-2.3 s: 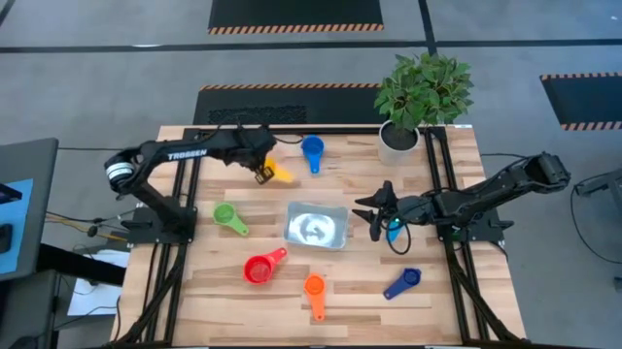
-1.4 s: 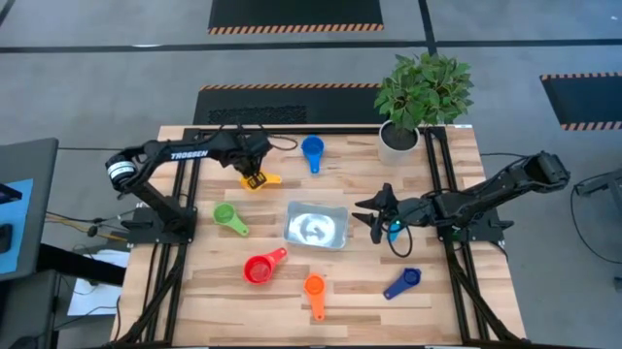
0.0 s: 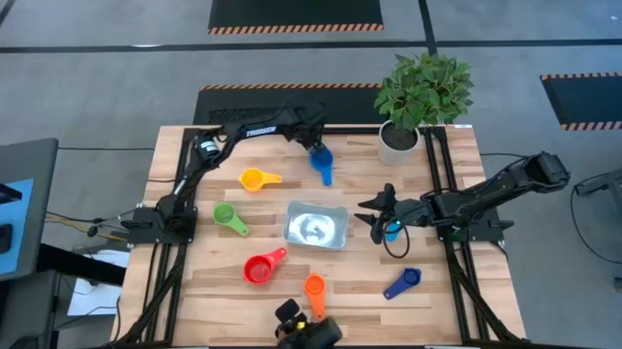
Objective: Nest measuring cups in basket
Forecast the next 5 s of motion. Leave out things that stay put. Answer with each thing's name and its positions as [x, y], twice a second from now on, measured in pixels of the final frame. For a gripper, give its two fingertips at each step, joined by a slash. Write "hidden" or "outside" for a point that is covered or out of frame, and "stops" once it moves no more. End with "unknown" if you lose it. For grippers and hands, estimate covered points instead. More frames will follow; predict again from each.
blue measuring cup: [323, 163] [328, 170] [330, 173] [329, 173] [329, 173] [325, 173] [313, 199] [293, 245] [278, 263] [265, 279] [262, 282]
robot's left gripper: [305, 136]/[309, 141] [313, 135]/[316, 138] [330, 145]/[335, 153] [322, 150]/[327, 159] [312, 160]/[317, 167] [316, 160]/[316, 160] [296, 172]/[296, 172] [274, 254]/[274, 254] [249, 267]/[249, 267] [243, 276]/[245, 276] [230, 269]/[239, 271]

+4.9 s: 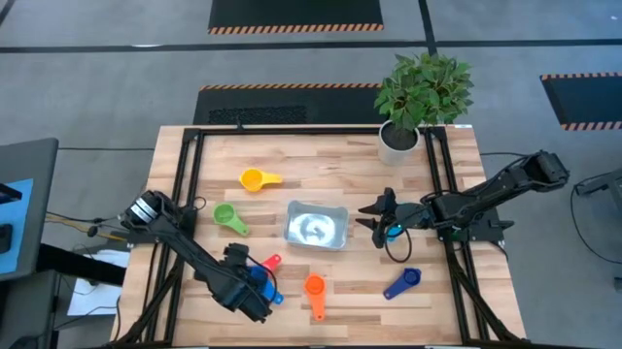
blue measuring cup: [262, 282] [260, 282] [259, 283] [256, 264] [257, 261] [266, 265] [293, 279] stops
red measuring cup: [259, 274] [259, 274] [259, 274] [257, 269] [258, 267] [260, 268] hidden [282, 272] [281, 279] stops
robot's left gripper: [230, 269]/[237, 271] [268, 304]/[271, 312] [270, 307]/[271, 308] [262, 258]/[262, 259] [239, 253]/[239, 254] [243, 261]/[244, 262] [264, 267]/[264, 268] [265, 274]/[266, 275] [266, 292]/[266, 293] [262, 286]/[262, 286] [273, 276]/[273, 277]
robot's right gripper: [355, 220]/[359, 211] [356, 221]/[359, 211] [356, 221]/[359, 212] [356, 221]/[359, 212] [356, 224]/[359, 216] [356, 224]/[358, 216] [356, 225]/[358, 217] [342, 247]/[342, 242] [309, 262]/[309, 262] [300, 267]/[300, 266] [295, 268]/[295, 268]

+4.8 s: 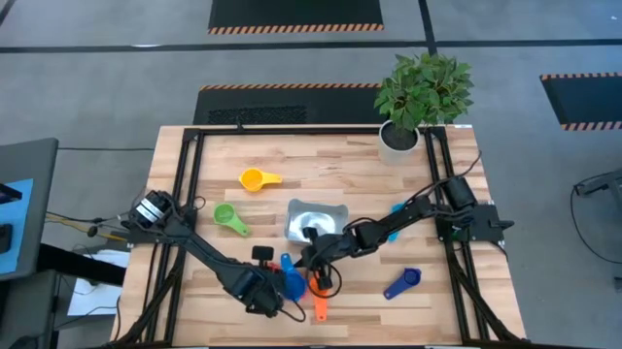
red measuring cup: [282, 278] [286, 278] [288, 278] [289, 278] [292, 278] [294, 278] [294, 278] hidden hidden hidden hidden
robot's left gripper: [270, 277]/[270, 278] [277, 274]/[277, 275] [277, 275]/[276, 276] [279, 271]/[279, 272] [281, 266]/[281, 267] [289, 264]/[289, 265] [279, 258]/[278, 259] [302, 260]/[302, 261] [318, 272]/[312, 282] [320, 274]/[313, 283] [314, 278]/[308, 284]
robot's right gripper: [296, 267]/[296, 267] [294, 265]/[294, 265] [304, 265]/[303, 264] [299, 265]/[299, 265] [307, 264]/[306, 264] [306, 264]/[306, 264] [308, 261]/[308, 260] [330, 250]/[330, 249] [355, 239]/[355, 237] stops

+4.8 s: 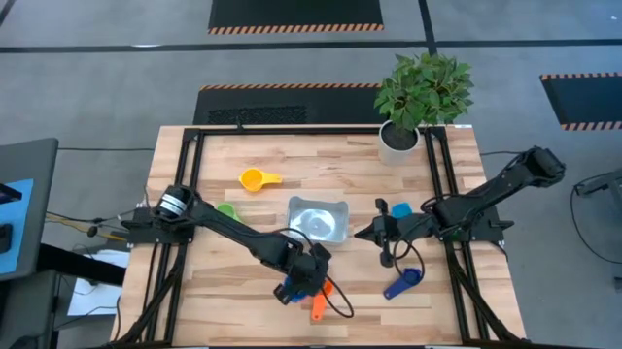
blue measuring cup: [298, 280] [289, 280] [280, 280] [270, 276] [260, 269] stops
robot's left gripper: [316, 280]/[309, 288] [308, 276]/[308, 278] [288, 275]/[288, 275] [262, 265]/[262, 266] [253, 260]/[254, 261] [250, 256]/[255, 261] [256, 227]/[266, 237] [253, 171]/[261, 178] [246, 156]/[254, 162] [239, 174]/[247, 179] [245, 176]/[246, 177]

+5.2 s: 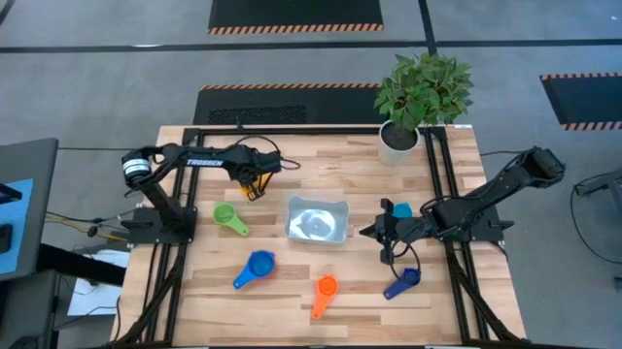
yellow measuring cup: [256, 180] [261, 220] [267, 259] [265, 270] stops
robot's left gripper: [245, 176]/[246, 177] [252, 191]/[252, 191] [275, 248]/[275, 248] [271, 258]/[271, 258] [267, 261]/[266, 262] [276, 253]/[275, 255] [269, 254]/[271, 255] [242, 256]/[251, 262] [241, 256]/[248, 260] [252, 252]/[253, 254] [238, 262]/[239, 263]
robot's right gripper: [360, 234]/[360, 233] [358, 230]/[359, 229] [354, 217]/[354, 215] [350, 209]/[350, 208] [349, 213]/[350, 211] [349, 213]/[350, 212] [351, 219]/[352, 217] [352, 220]/[352, 219] [352, 218]/[352, 217] [352, 219]/[352, 218] [342, 232]/[342, 231]

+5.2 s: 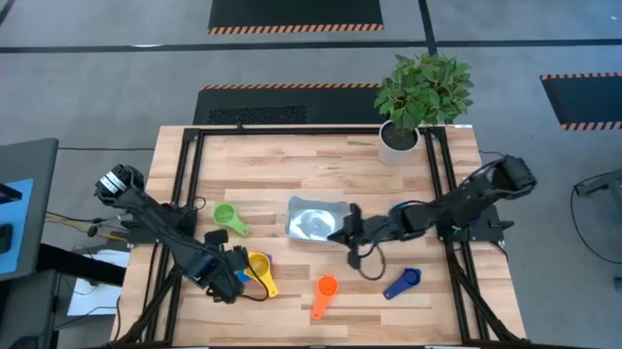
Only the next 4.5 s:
yellow measuring cup: [261, 271] [262, 271] [262, 271] [268, 271] [279, 271] [281, 272] [284, 272] [286, 272] stops
blue measuring cup: [253, 269] [253, 269] [254, 269] [258, 274] [270, 276] [273, 276] [277, 276] stops
red measuring cup: [254, 270] [254, 270] [255, 270] [259, 274] [271, 275] [274, 275] [277, 275] stops
robot's left gripper: [230, 266]/[230, 266] [230, 266]/[230, 266] [240, 268]/[240, 268] [248, 277]/[248, 277] [261, 284]/[261, 284] [264, 282]/[264, 282] [268, 286]/[268, 286] [266, 292]/[266, 292] [274, 297]/[274, 297] [284, 291]/[284, 291]
robot's right gripper: [328, 239]/[328, 239] [299, 255]/[299, 255] [286, 258]/[286, 257] [293, 263]/[293, 263] [295, 264]/[295, 264] [293, 276]/[293, 276] [291, 274]/[290, 273] [305, 269]/[305, 268] [301, 278]/[301, 277] [301, 280]/[301, 280]

